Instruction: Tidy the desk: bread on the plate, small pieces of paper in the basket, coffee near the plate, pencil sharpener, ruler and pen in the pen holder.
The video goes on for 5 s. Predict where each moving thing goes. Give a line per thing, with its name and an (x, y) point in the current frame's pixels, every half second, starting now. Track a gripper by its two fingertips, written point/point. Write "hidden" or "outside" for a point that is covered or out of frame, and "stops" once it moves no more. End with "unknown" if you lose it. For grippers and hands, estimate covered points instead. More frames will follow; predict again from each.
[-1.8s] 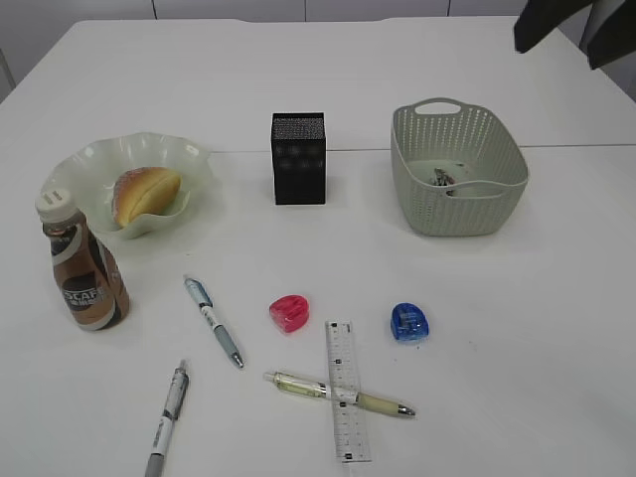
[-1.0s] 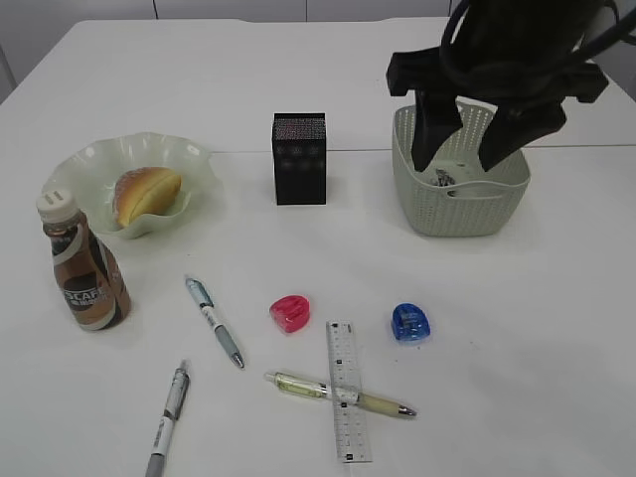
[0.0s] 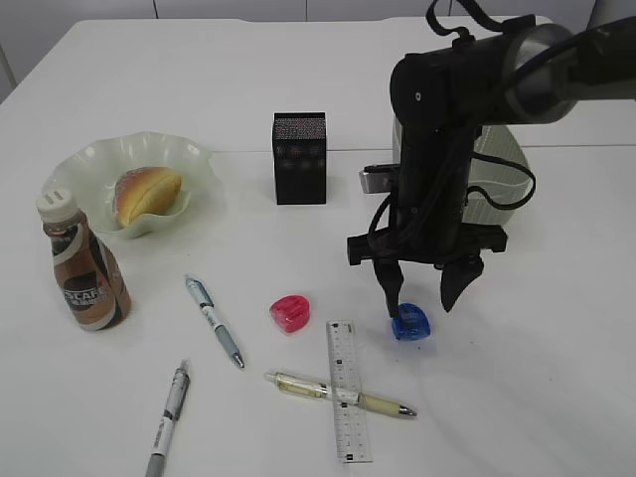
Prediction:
blue pencil sharpener: (409, 322) (409, 322) (409, 322) (409, 322) (410, 322) (403, 300) (393, 274) hidden hidden hidden hidden
robot's right gripper: (397, 310)/(443, 306) (392, 328)/(437, 323) (387, 327)/(432, 323) (388, 331)/(432, 326) (389, 337)/(433, 332) (398, 336)/(426, 333) (355, 224)/(381, 222) (326, 132)/(350, 128) (309, 77)/(332, 71) (293, 88)/(314, 82) (288, 77)/(309, 73)

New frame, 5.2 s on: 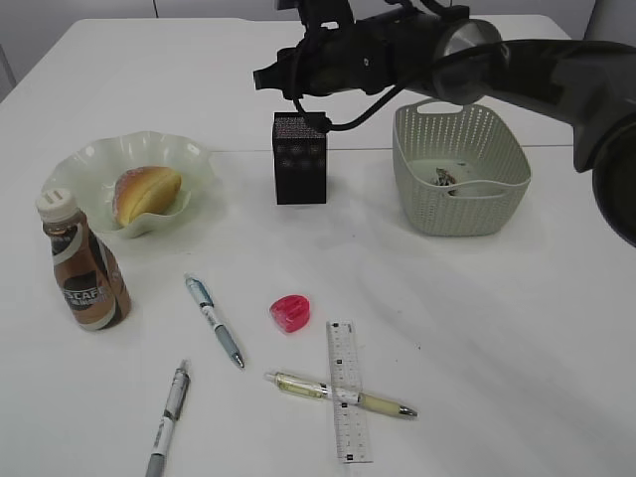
robot's right gripper: (287, 77)/(309, 72) (290, 89)/(311, 85) (291, 102)/(312, 97) (289, 102)/(313, 96) (290, 102)/(316, 95) (290, 102)/(317, 94) (302, 69)/(330, 61) (350, 113)/(382, 105) (319, 165)/(353, 163) (278, 234)/(312, 225) (264, 298)/(295, 284)

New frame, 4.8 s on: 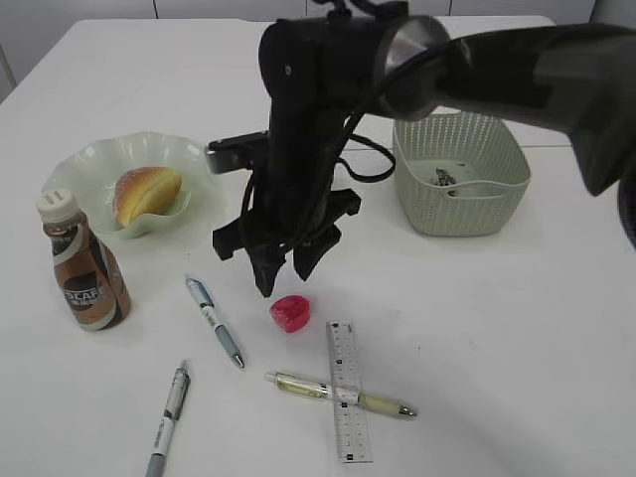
pink pencil sharpener: (290, 313) (290, 313) (290, 313) (290, 313) (290, 313) (290, 313) (292, 313) (291, 313) (298, 316) (332, 265) (374, 197)
robot's right gripper: (267, 283)/(299, 270) (272, 311)/(311, 291) (269, 308)/(307, 287) (269, 305)/(307, 284) (267, 302)/(305, 281) (271, 315)/(310, 293) (274, 326)/(311, 304) (278, 327)/(307, 309) (288, 331)/(313, 315) (276, 288)/(301, 274) (365, 207)/(390, 198)

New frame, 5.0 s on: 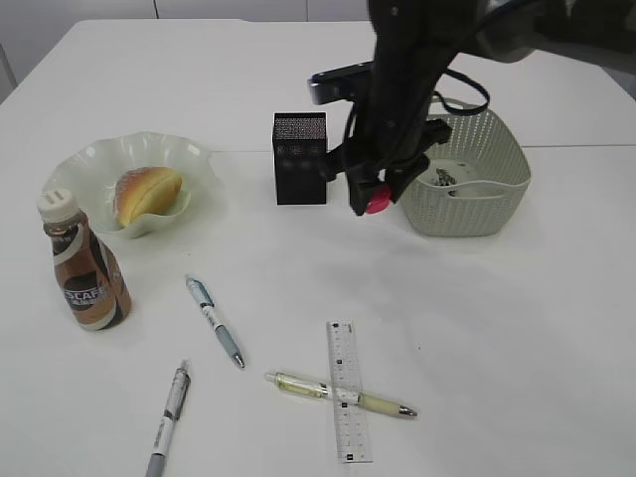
robot's right gripper: (365, 207)/(390, 198) (359, 117)/(381, 107) (331, 82)/(354, 79) (308, 102)/(331, 100) (294, 102)/(317, 100) (294, 108)/(317, 104) (292, 108)/(318, 103) (287, 107)/(323, 101) (282, 110)/(317, 105) (282, 64)/(322, 59) (306, 96)/(350, 97)

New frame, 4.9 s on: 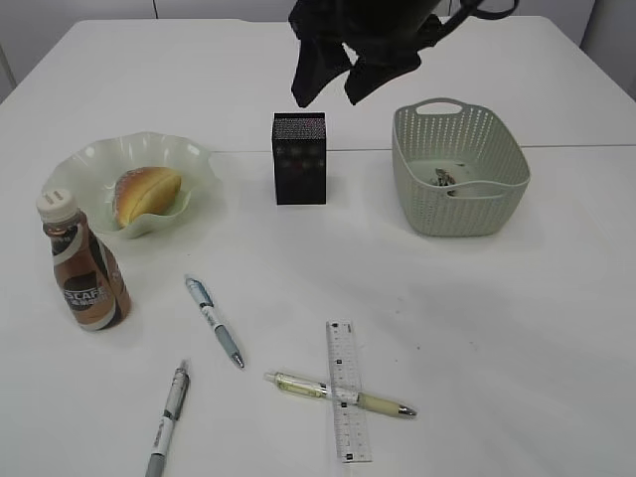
robot's right gripper: (306, 97)/(349, 94) (299, 94)/(346, 100) (292, 109)/(345, 118) (316, 234)/(371, 235) (329, 281)/(383, 281) (326, 324)/(379, 323) (324, 353)/(375, 351) (320, 353)/(370, 351) (320, 366)/(370, 364) (321, 369)/(371, 366) (330, 367)/(364, 365)

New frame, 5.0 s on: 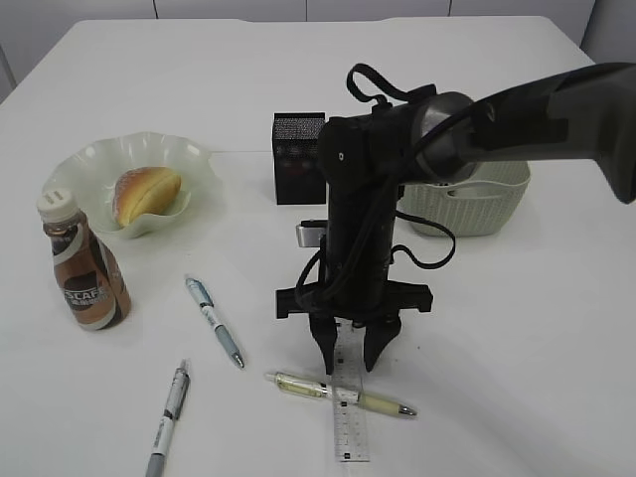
clear plastic ruler: (349, 391) (353, 390) (353, 389) (354, 389) (354, 389) (354, 389) (356, 389) (352, 368) (345, 275) (331, 153) (309, 74)
robot's right gripper: (330, 368)/(364, 366) (335, 365)/(360, 364) (334, 365)/(362, 363) (332, 365)/(367, 362) (331, 364)/(368, 361) (331, 367)/(368, 363) (338, 366)/(360, 363) (333, 349)/(356, 346) (324, 247)/(346, 243) (311, 106)/(333, 101) (300, 18)/(322, 13)

